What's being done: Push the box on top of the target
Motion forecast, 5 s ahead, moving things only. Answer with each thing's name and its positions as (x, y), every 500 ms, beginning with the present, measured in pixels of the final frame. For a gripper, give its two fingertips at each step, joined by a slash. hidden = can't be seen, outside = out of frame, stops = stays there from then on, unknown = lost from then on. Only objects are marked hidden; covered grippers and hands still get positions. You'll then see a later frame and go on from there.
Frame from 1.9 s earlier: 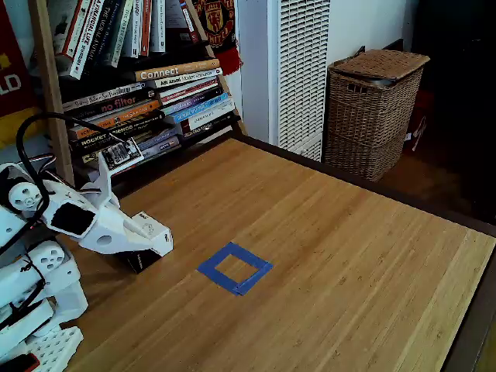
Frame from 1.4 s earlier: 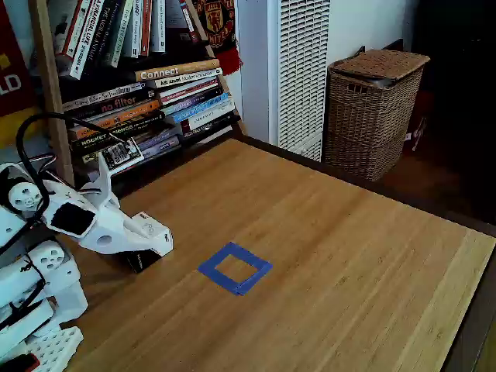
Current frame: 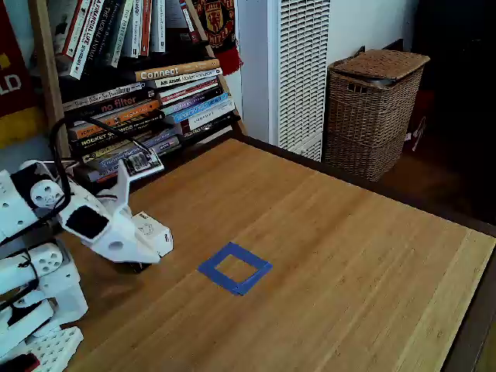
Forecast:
black and white box: (139, 242) (139, 242) (139, 242) (139, 242) (139, 242) (139, 242) (139, 242) (139, 242) (139, 242) (142, 243) (150, 246)
gripper: (156, 254)/(156, 254) (159, 264)/(159, 264) (155, 254)/(155, 254) (139, 231)/(139, 231) (122, 216)/(122, 216) (114, 210)/(114, 210) (111, 210)/(111, 210) (116, 213)/(116, 213) (116, 218)/(116, 218) (121, 227)/(121, 227) (126, 234)/(126, 234)

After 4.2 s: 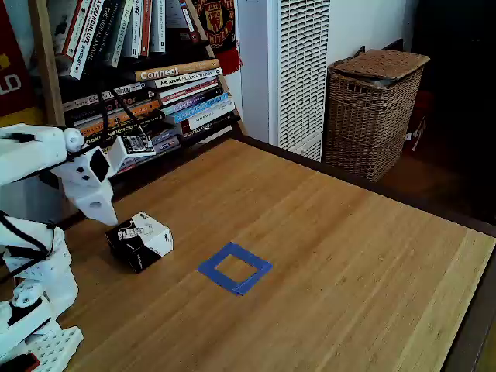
black and white box: (139, 242) (143, 244) (154, 248) (166, 250) (173, 250) (175, 250) (181, 250) (188, 250) (189, 250) (195, 248) (203, 247)
gripper: (117, 219)/(117, 219) (122, 229)/(122, 229) (131, 239)/(131, 239) (141, 245)/(141, 245) (146, 242)/(146, 242) (149, 240)/(149, 240) (152, 244)/(152, 244) (156, 248)/(157, 248) (160, 248)/(160, 248) (168, 242)/(168, 242) (175, 240)/(175, 240)

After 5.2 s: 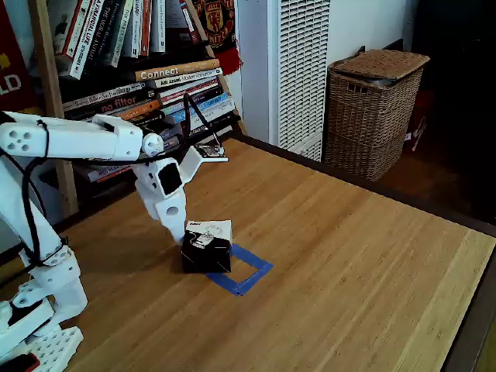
black and white box: (207, 246) (208, 246) (208, 246) (216, 247) (219, 247) (222, 248) (226, 250) (226, 250) (226, 250) (227, 252) (228, 254)
gripper: (180, 239)/(180, 239) (180, 229)/(180, 229) (187, 225)/(187, 225) (197, 226)/(197, 226) (203, 226)/(203, 226) (205, 224)/(205, 224) (209, 228)/(209, 228) (200, 229)/(200, 229) (196, 232)/(196, 232) (195, 236)/(195, 236) (196, 238)/(196, 238)

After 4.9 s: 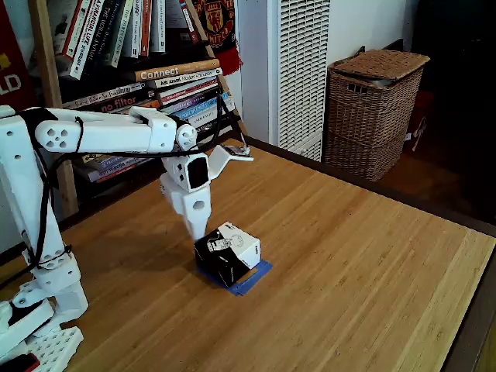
gripper: (196, 239)/(196, 239) (196, 240)/(196, 240) (200, 242)/(200, 242) (204, 235)/(204, 235) (213, 232)/(213, 232) (216, 233)/(216, 233) (215, 228)/(215, 228) (226, 182)/(226, 182) (197, 159)/(197, 159) (172, 171)/(172, 171) (157, 173)/(157, 173)

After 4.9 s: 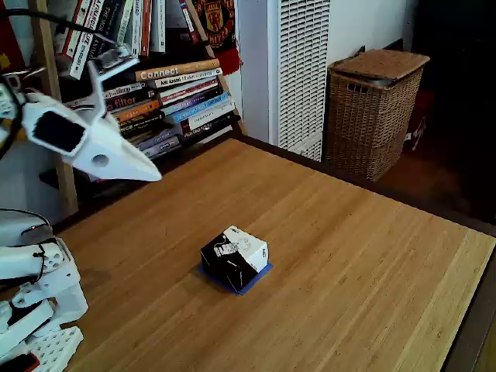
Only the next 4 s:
gripper: (160, 172)/(160, 172) (145, 166)/(145, 166) (139, 172)/(139, 172) (142, 195)/(142, 195) (150, 211)/(150, 211) (162, 226)/(162, 226) (155, 236)/(156, 237) stops

